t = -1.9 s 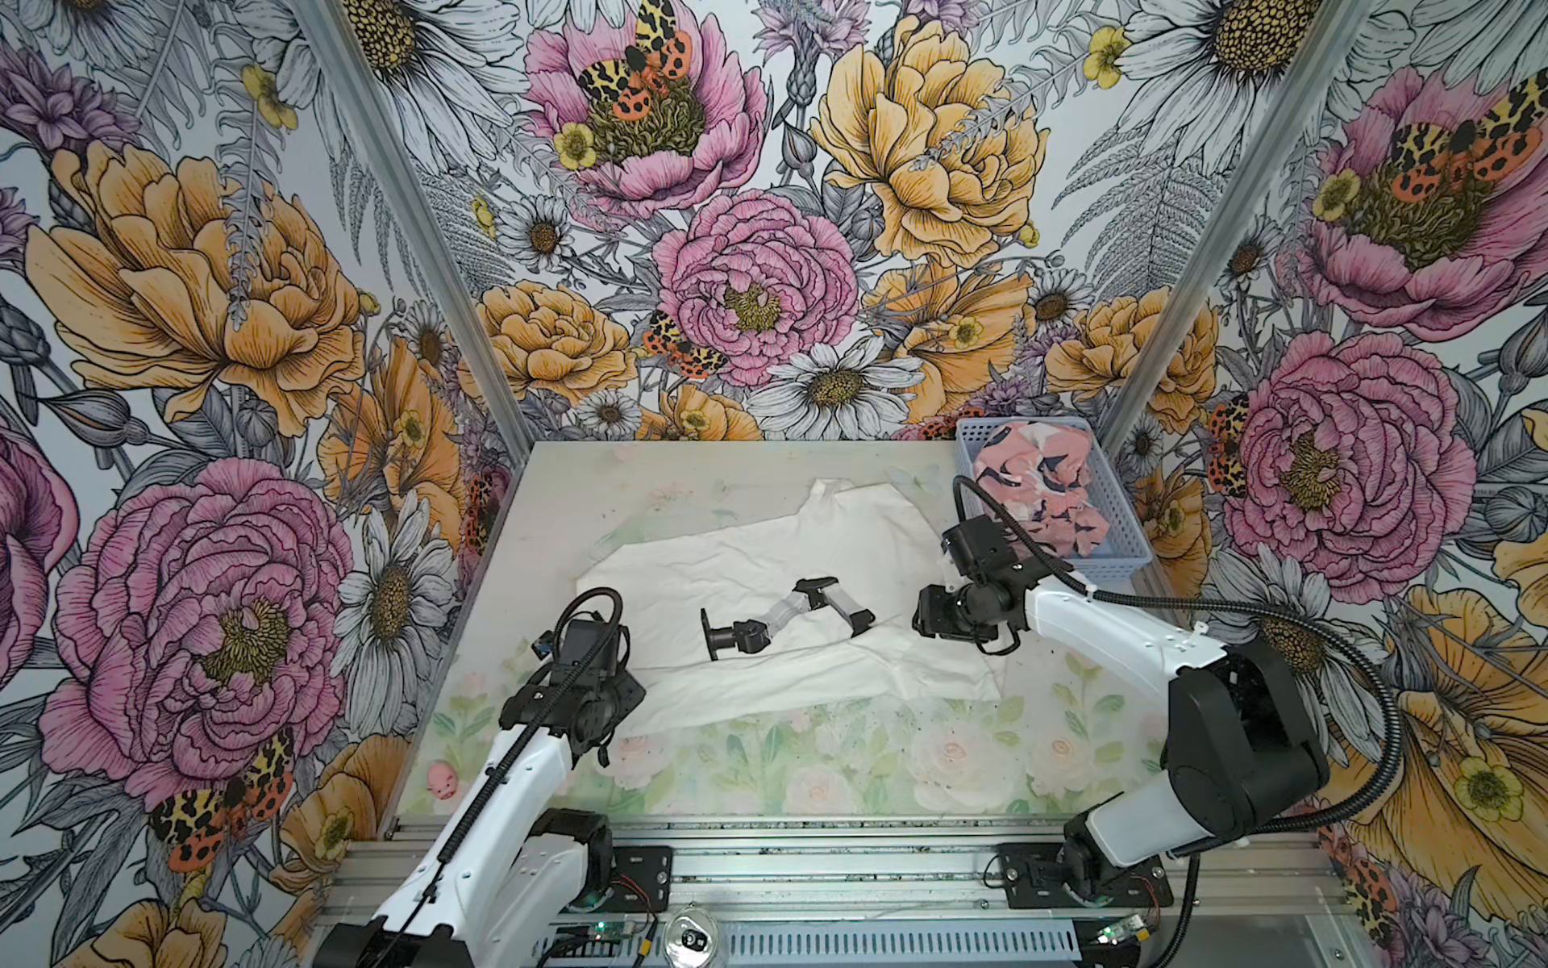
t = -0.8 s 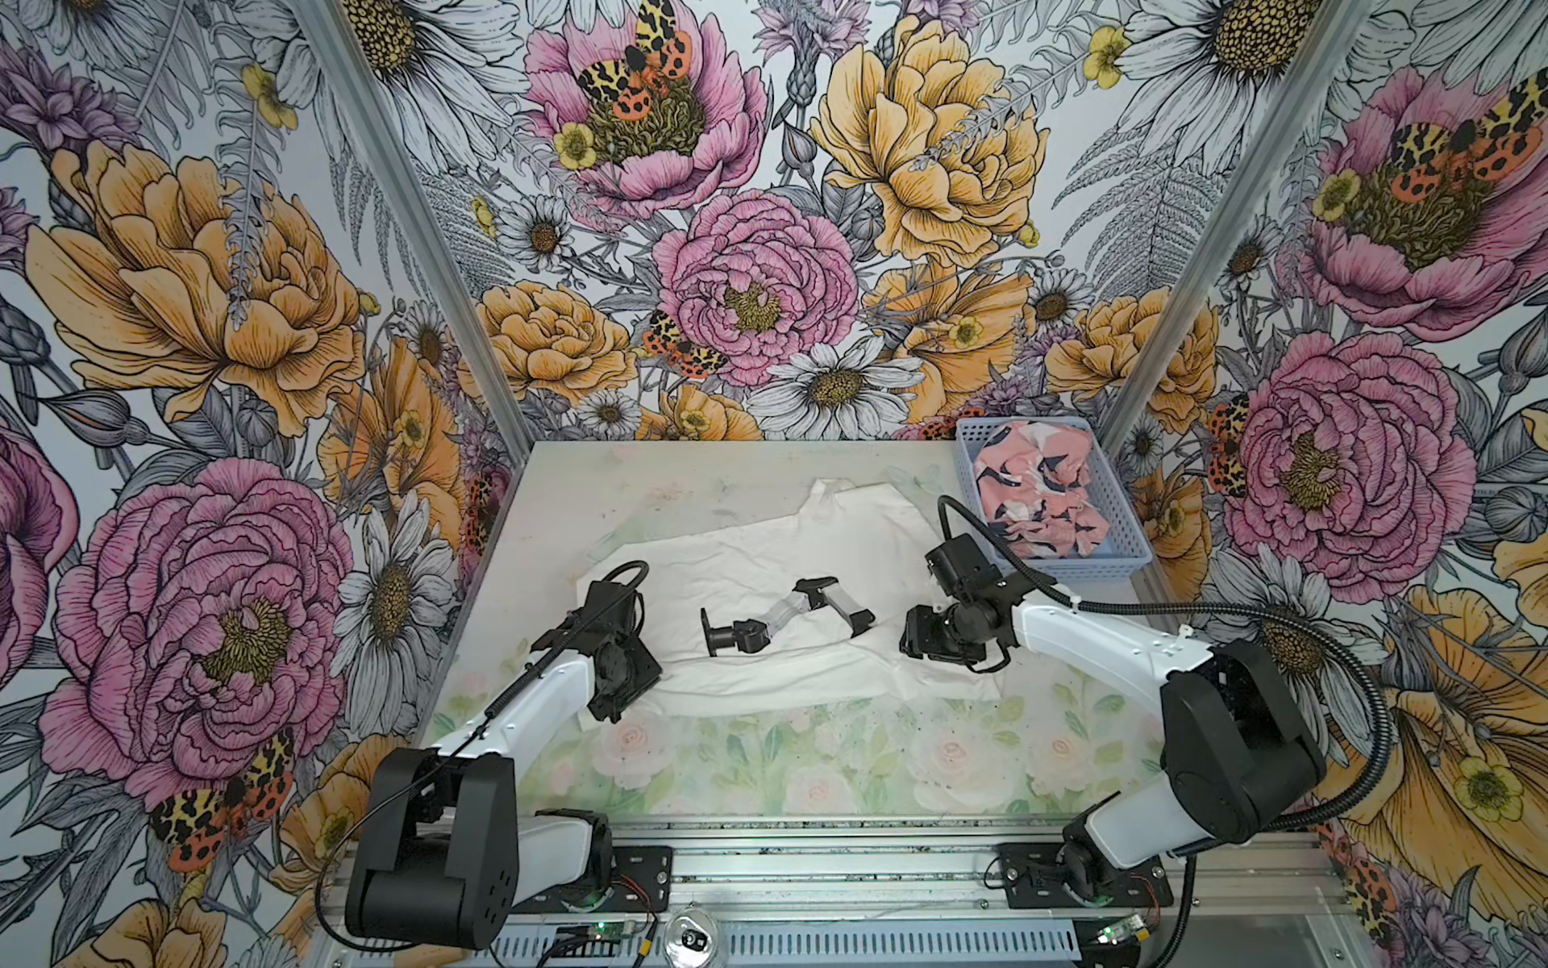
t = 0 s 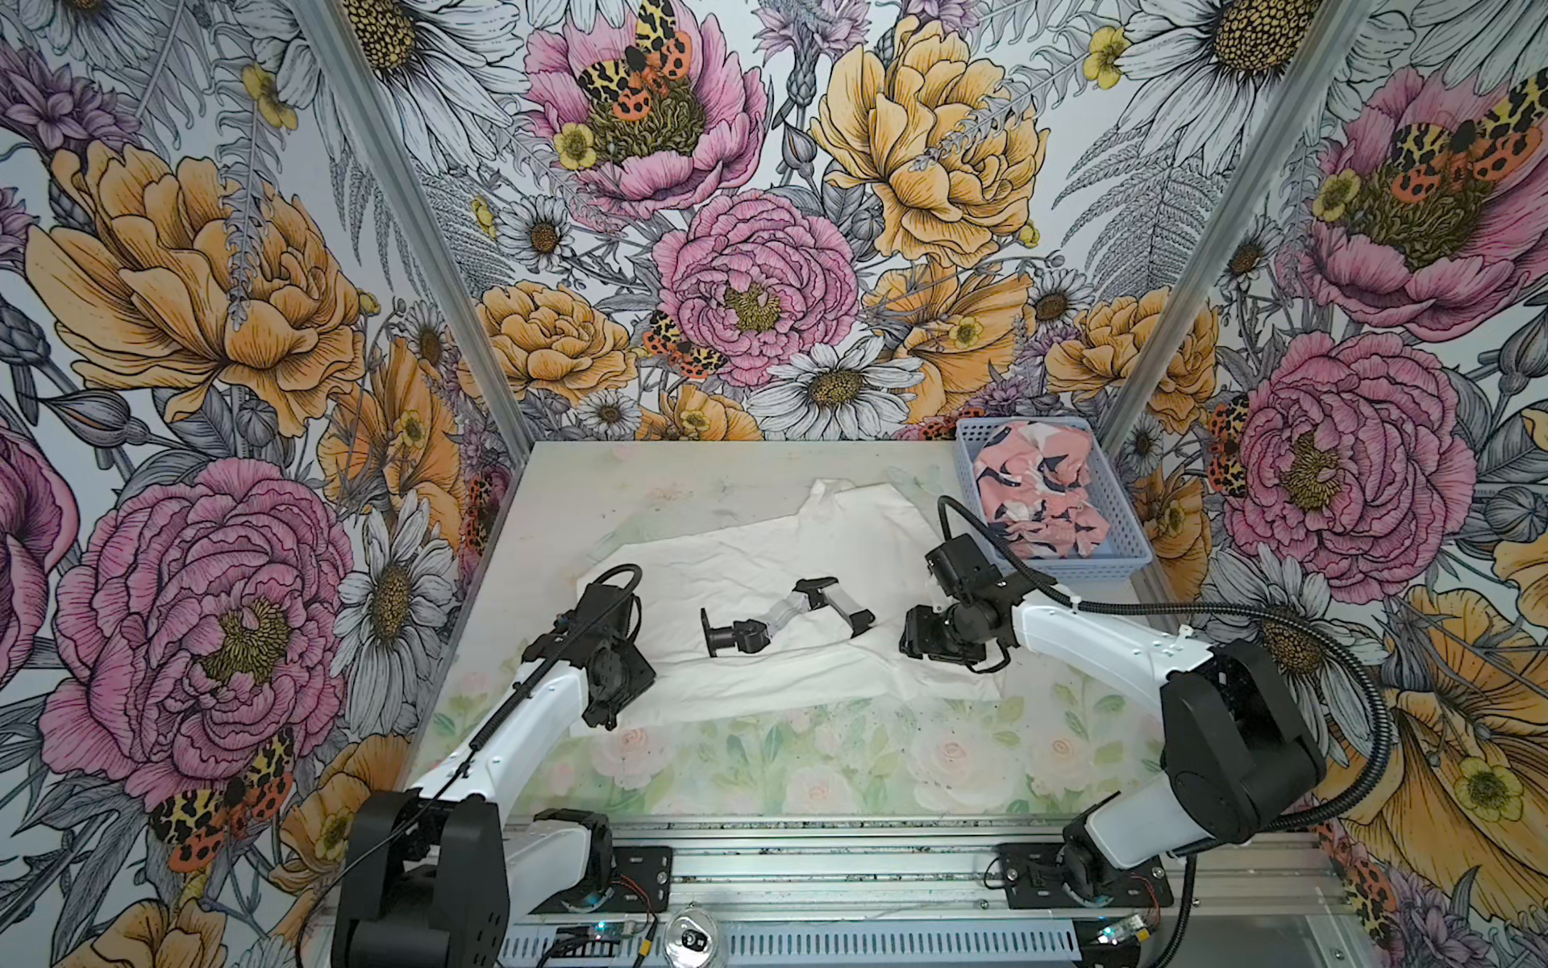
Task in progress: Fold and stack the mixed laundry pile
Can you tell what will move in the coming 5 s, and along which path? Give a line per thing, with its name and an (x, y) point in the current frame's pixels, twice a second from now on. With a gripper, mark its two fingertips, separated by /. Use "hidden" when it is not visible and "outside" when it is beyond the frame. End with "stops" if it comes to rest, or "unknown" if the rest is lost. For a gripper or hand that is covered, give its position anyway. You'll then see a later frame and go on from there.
left gripper: (626, 699)/(634, 692) (648, 678)/(655, 670) (647, 654)/(659, 644) (635, 660)/(653, 646) (628, 680)/(647, 665) (625, 690)/(644, 674) (624, 695)/(643, 678) stops
right gripper: (909, 653)/(907, 639) (909, 653)/(907, 639) (909, 653)/(907, 639) (906, 652)/(904, 638) (900, 652)/(897, 638) (896, 653)/(892, 640) (892, 649)/(889, 642) (882, 627)/(879, 620) (868, 591)/(866, 584) (869, 595)/(866, 586) (857, 611)/(854, 598)

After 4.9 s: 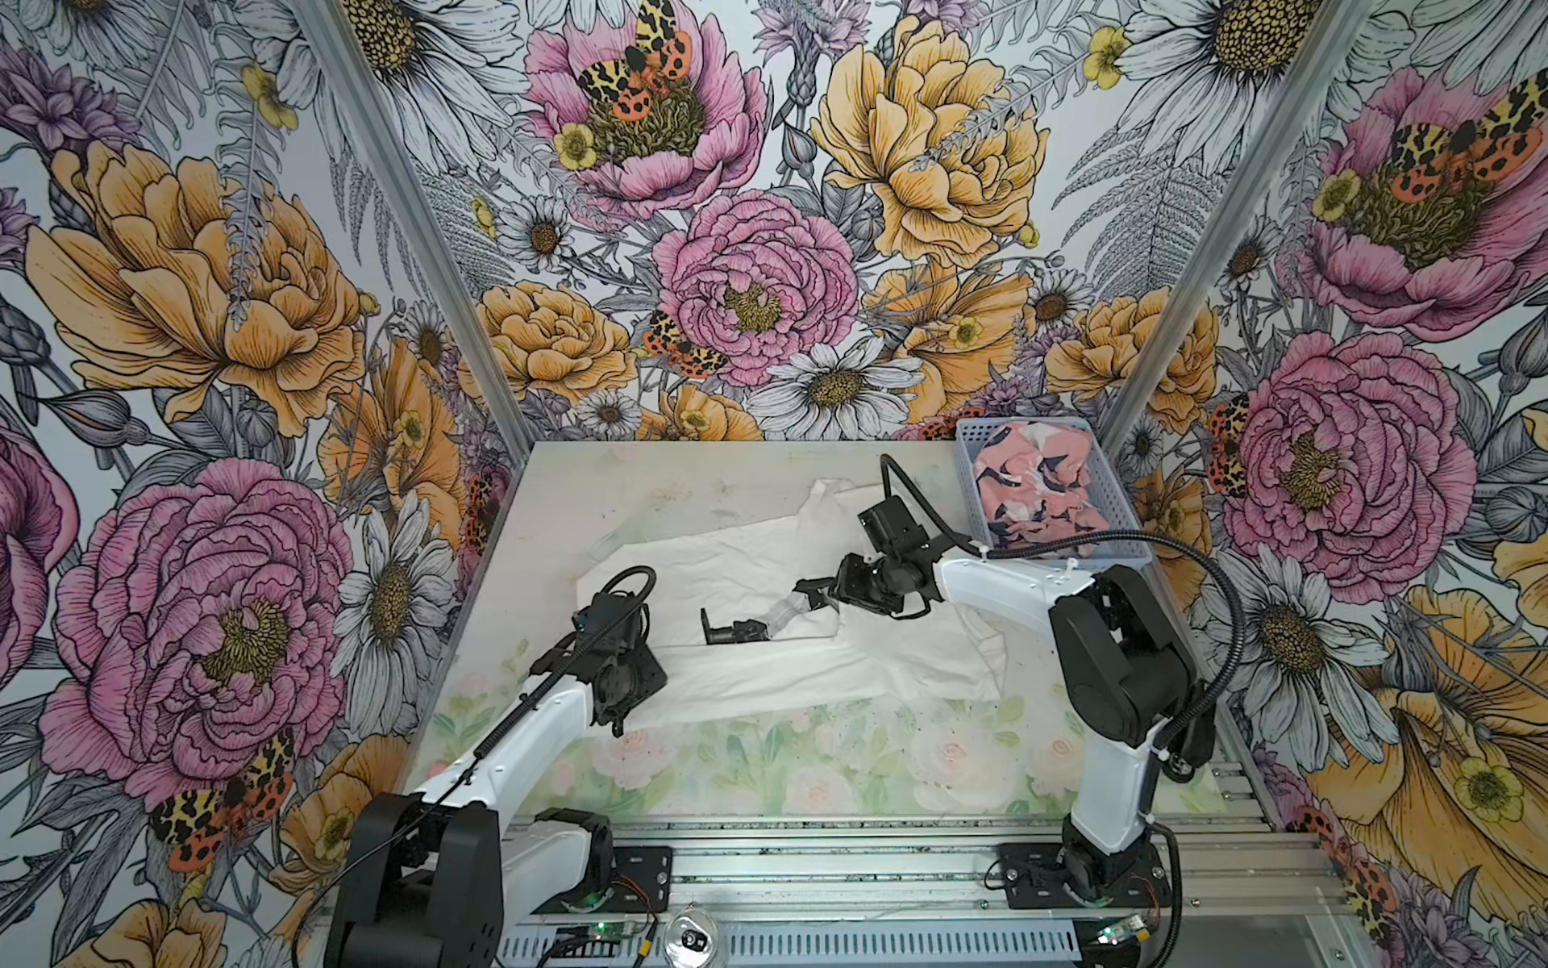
white printed T-shirt: (793, 610) (793, 610) (795, 612) (799, 617) (804, 620) (808, 624) (813, 632) (813, 645) stops
left gripper: (631, 702)/(651, 685) (636, 709)/(654, 692) (640, 710)/(653, 698) (643, 709)/(652, 702) (649, 704)/(656, 697) (654, 699)/(662, 691) (655, 694)/(666, 684) (655, 653)/(672, 642) (658, 632)/(677, 620) (647, 666)/(667, 652) (639, 629)/(658, 615)
right gripper: (837, 600)/(835, 588) (911, 640)/(907, 626) (958, 674)/(954, 662) (978, 687)/(975, 679) (963, 661)/(960, 653) (937, 646)/(934, 638) (939, 666)/(937, 656) (919, 622)/(917, 607) (902, 600)/(900, 583) (913, 624)/(911, 607) (907, 607)/(905, 590)

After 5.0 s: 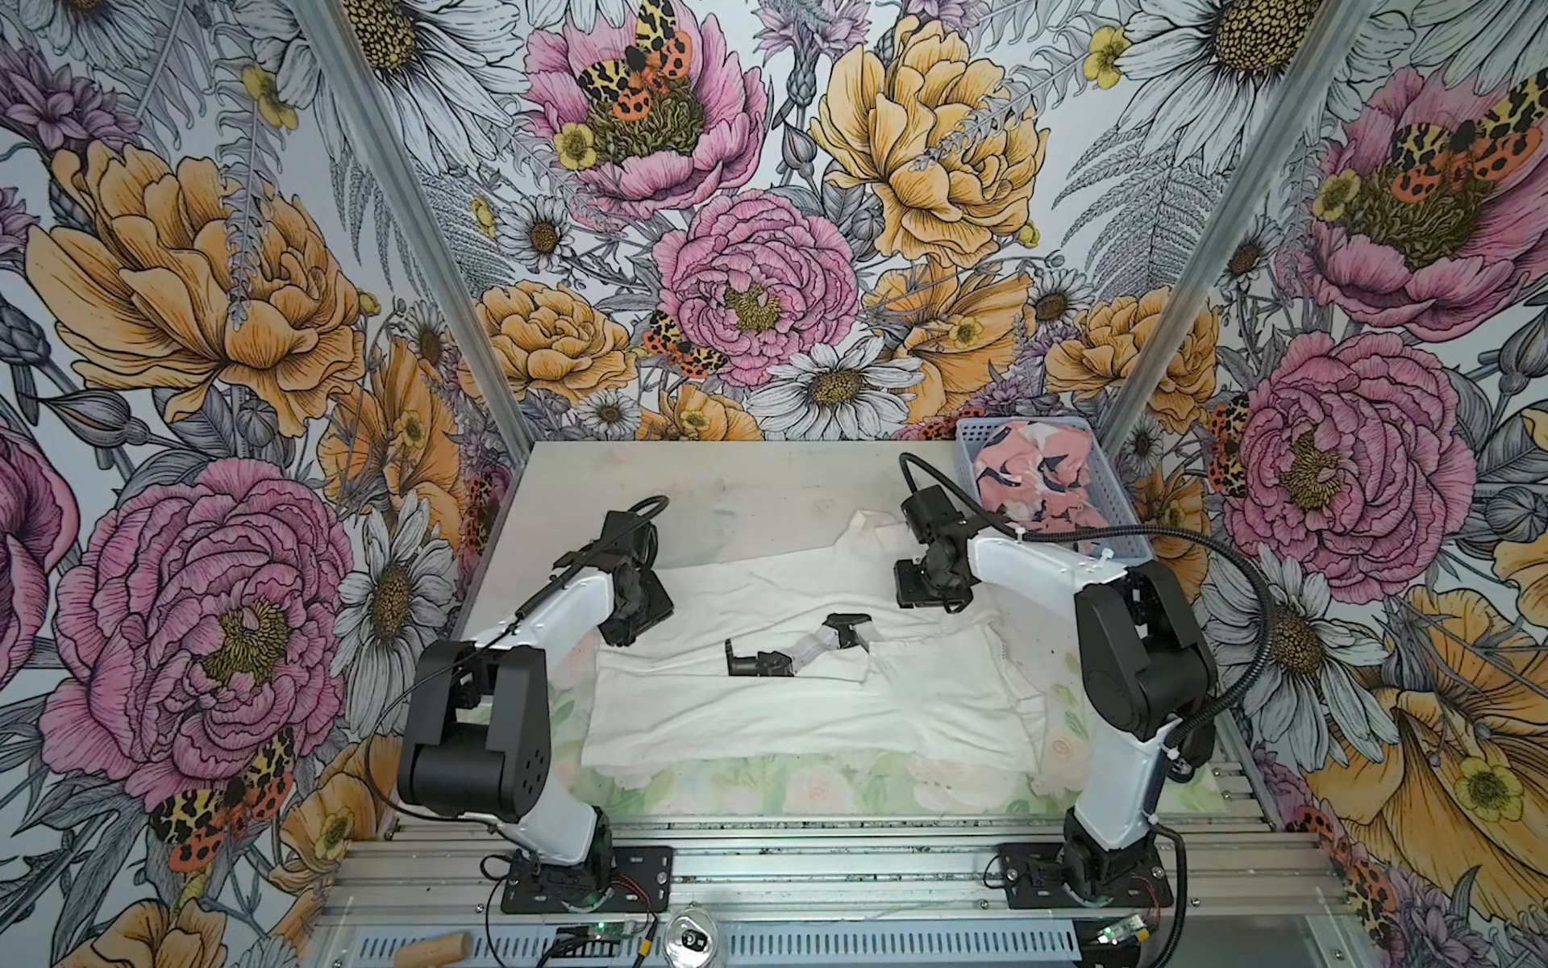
left gripper: (639, 629)/(658, 615) (646, 641)/(665, 627) (651, 663)/(670, 649) (590, 603)/(612, 586) (614, 624)/(636, 605) (615, 601)/(637, 584) (605, 615)/(626, 598) (609, 612)/(631, 595) (612, 610)/(634, 593) (610, 598)/(617, 590) (597, 610)/(605, 603)
right gripper: (907, 607)/(905, 590) (902, 609)/(899, 592) (907, 620)/(905, 603) (907, 605)/(905, 588) (907, 605)/(905, 588) (907, 605)/(905, 588) (907, 605)/(905, 588) (907, 603)/(905, 588) (907, 603)/(905, 590) (902, 578)/(899, 569) (910, 540)/(908, 532)

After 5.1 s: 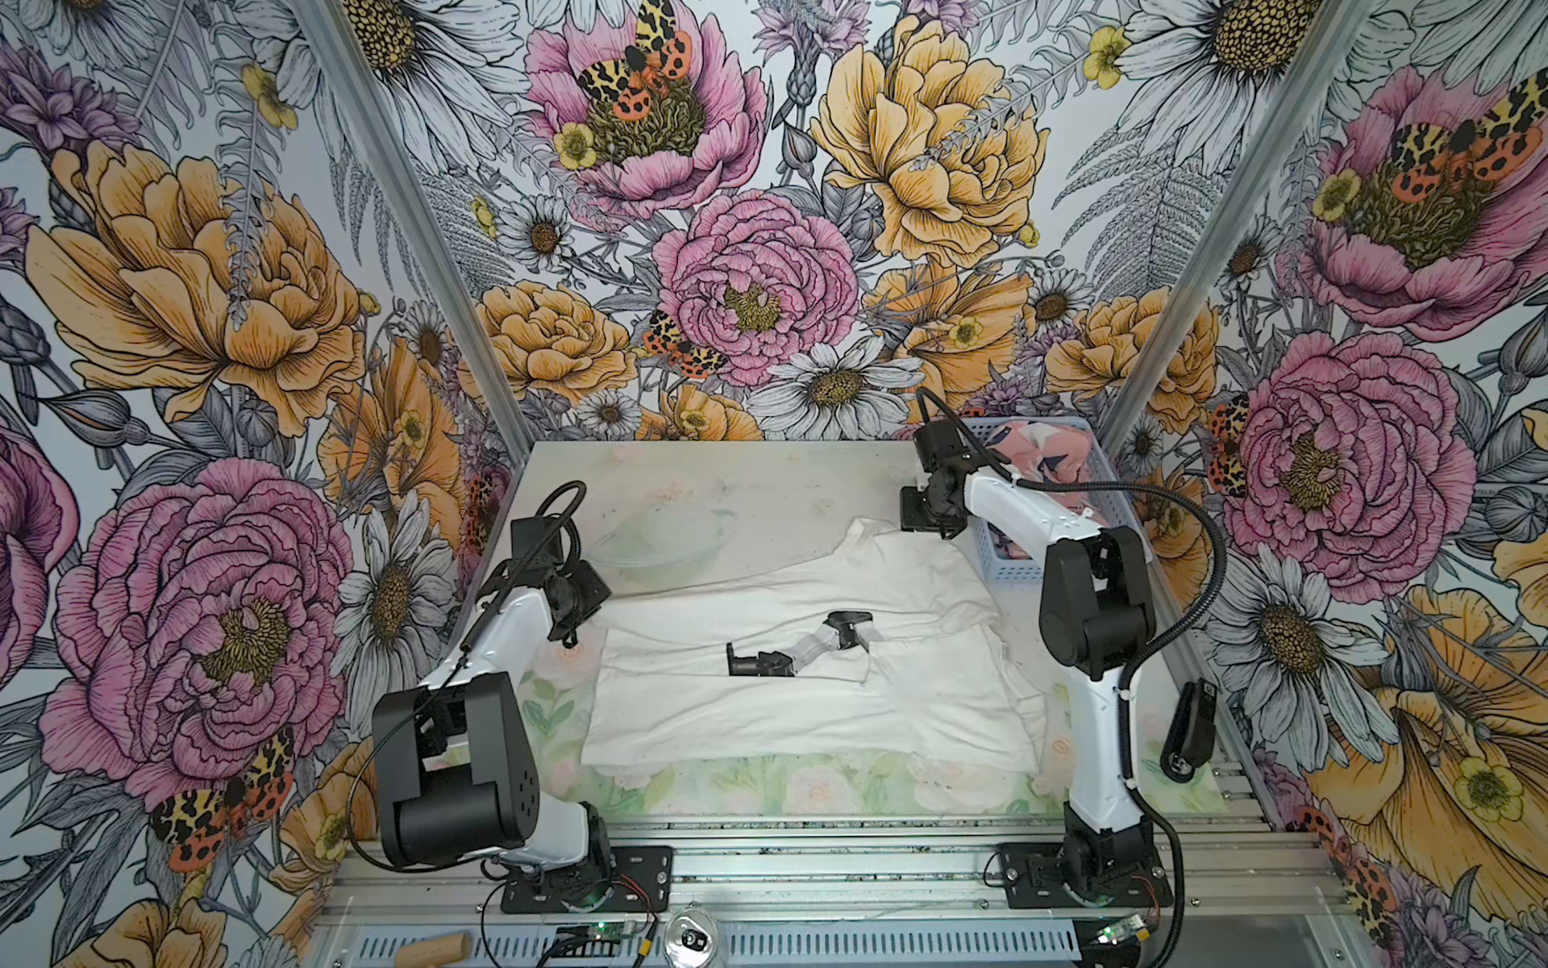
right gripper: (912, 532)/(909, 525) (902, 559)/(900, 552) (909, 598)/(907, 586) (908, 584)/(903, 571) (906, 570)/(900, 556) (907, 565)/(900, 550) (912, 574)/(906, 559) (917, 582)/(912, 568) (910, 593)/(903, 578) (878, 628)/(873, 616) (906, 615)/(901, 601)

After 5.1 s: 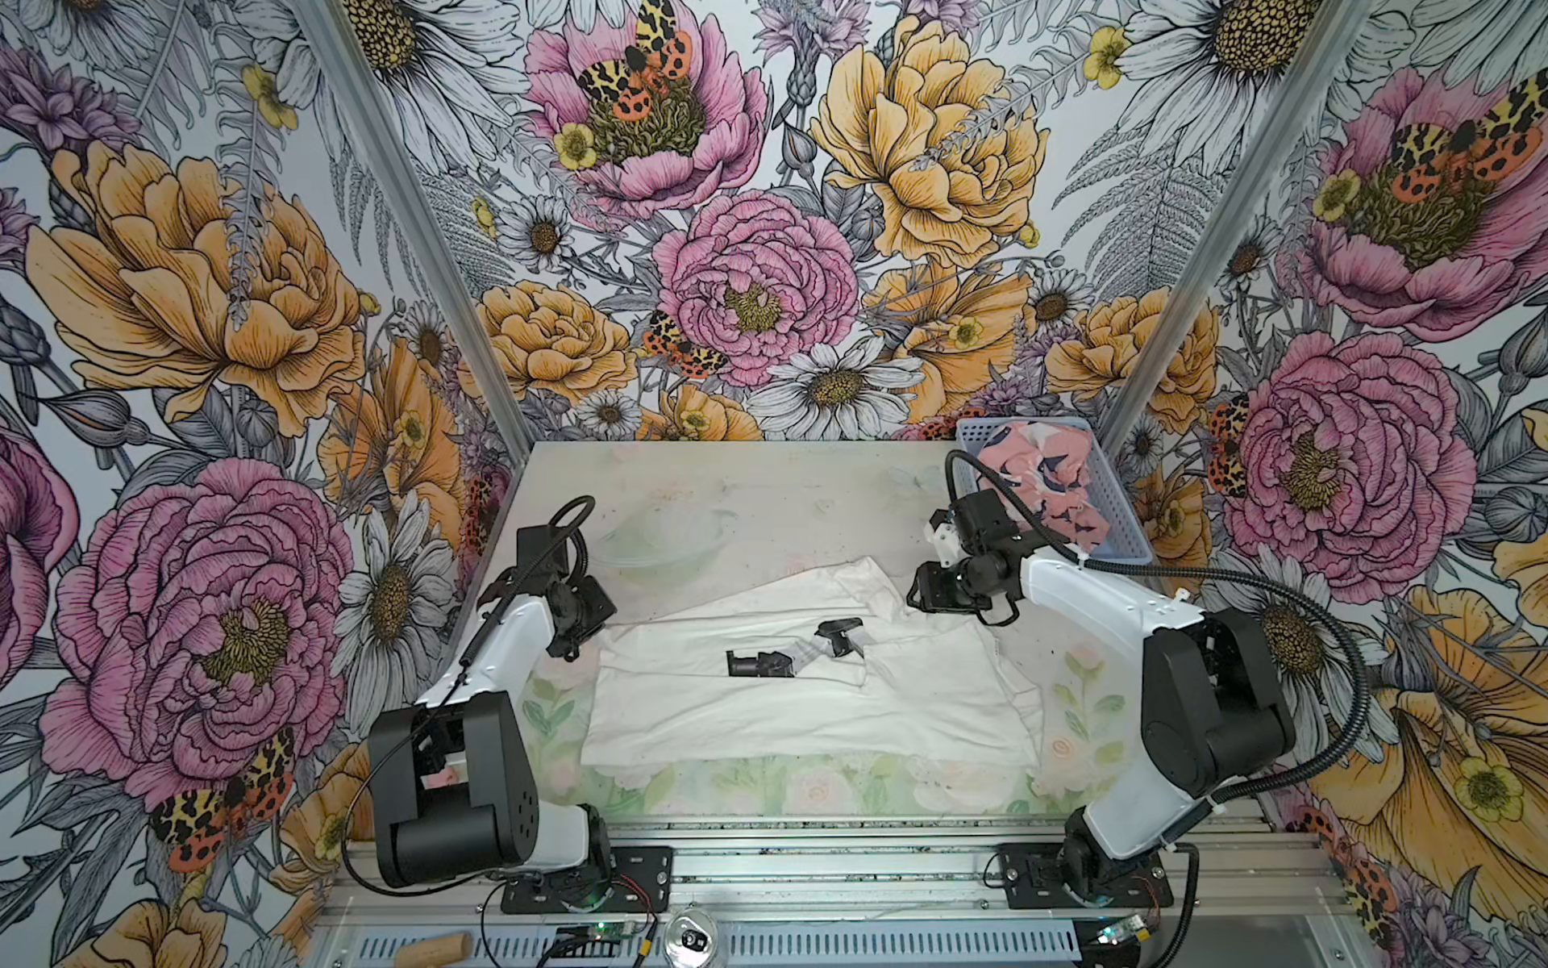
left gripper: (595, 632)/(602, 624) (595, 632)/(602, 624) (597, 632)/(604, 624) (600, 632)/(608, 624) (602, 632)/(609, 624) (602, 632)/(609, 624) (602, 632)/(609, 624) (602, 632)/(609, 624) (602, 624)/(609, 617) (602, 588)/(609, 581) (606, 569)/(613, 562)
right gripper: (914, 610)/(909, 595) (912, 620)/(907, 605) (913, 629)/(908, 615) (919, 639)/(911, 625) (917, 652)/(908, 638) (908, 654)/(899, 640) (905, 646)/(897, 633) (902, 642)/(896, 632) (900, 623)/(895, 615) (902, 541)/(897, 534) (909, 504)/(904, 497)

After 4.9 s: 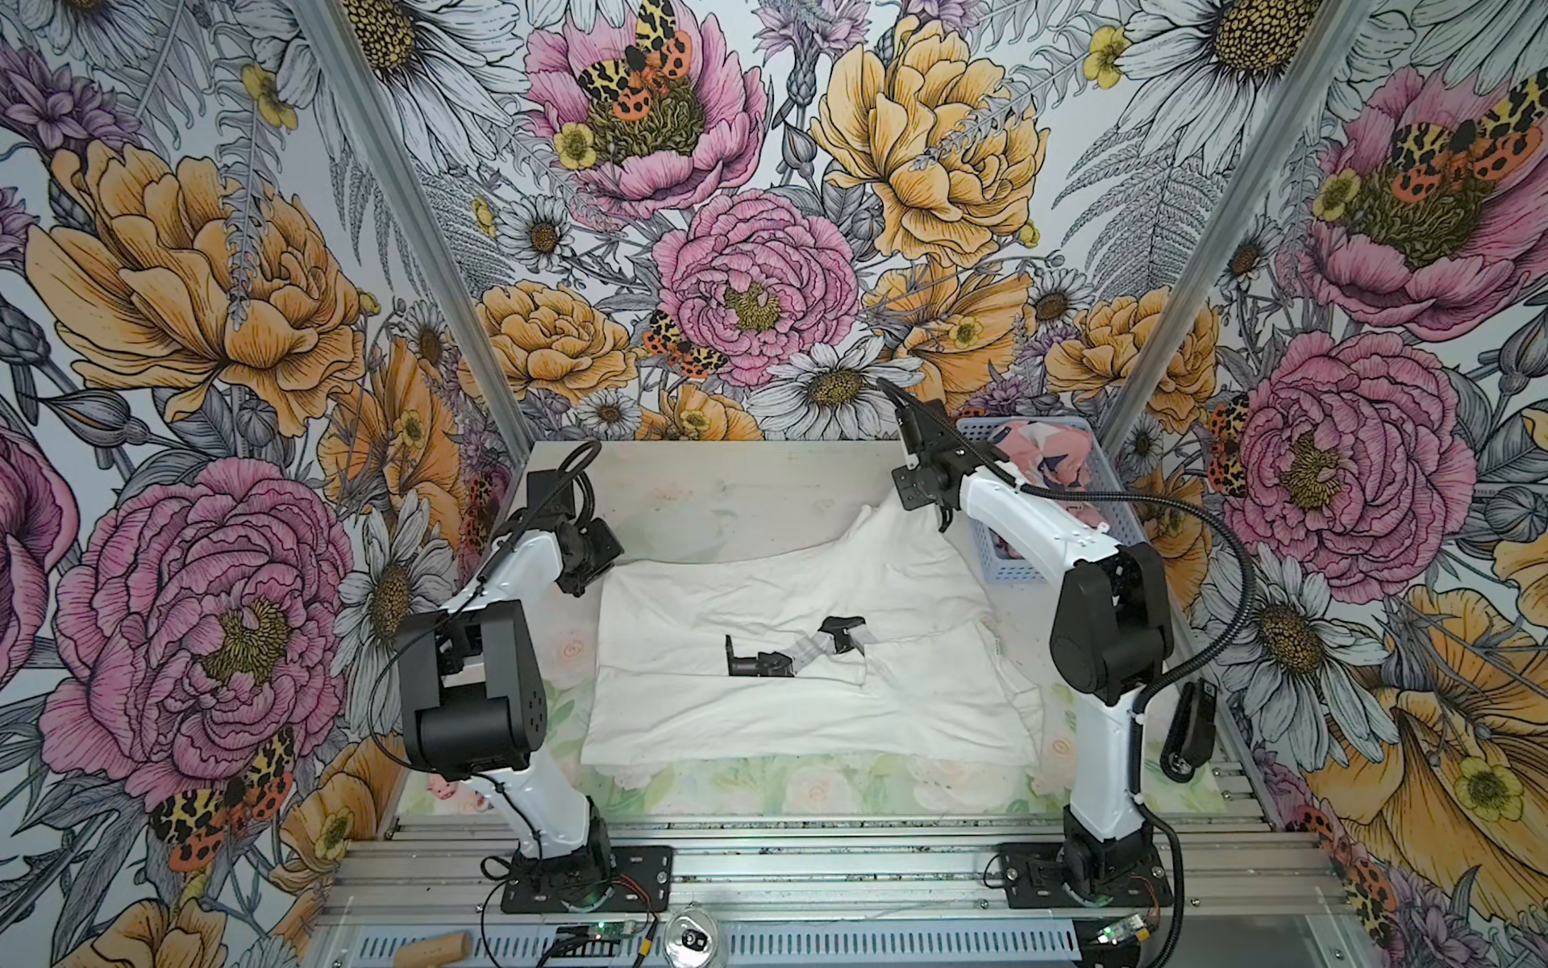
white printed T-shirt: (815, 646) (815, 644) (815, 647) (815, 651) (815, 661) (817, 674) stops
left gripper: (605, 571)/(612, 564) (608, 574)/(615, 567) (609, 586)/(616, 579) (609, 599)/(617, 591) (605, 627)/(613, 620) (592, 646)/(599, 639) (586, 653)/(593, 646) (589, 664)/(597, 657) (589, 659)/(596, 651) (593, 673)/(600, 665) (589, 674)/(599, 662)
right gripper: (907, 508)/(902, 501) (914, 511)/(909, 504) (916, 530)/(911, 523) (919, 549)/(914, 542) (936, 587)/(933, 580) (955, 637)/(953, 630) (973, 654)/(970, 647) (985, 666)/(983, 659) (990, 652)/(988, 644) (991, 684)/(989, 676) (987, 692)/(984, 680)

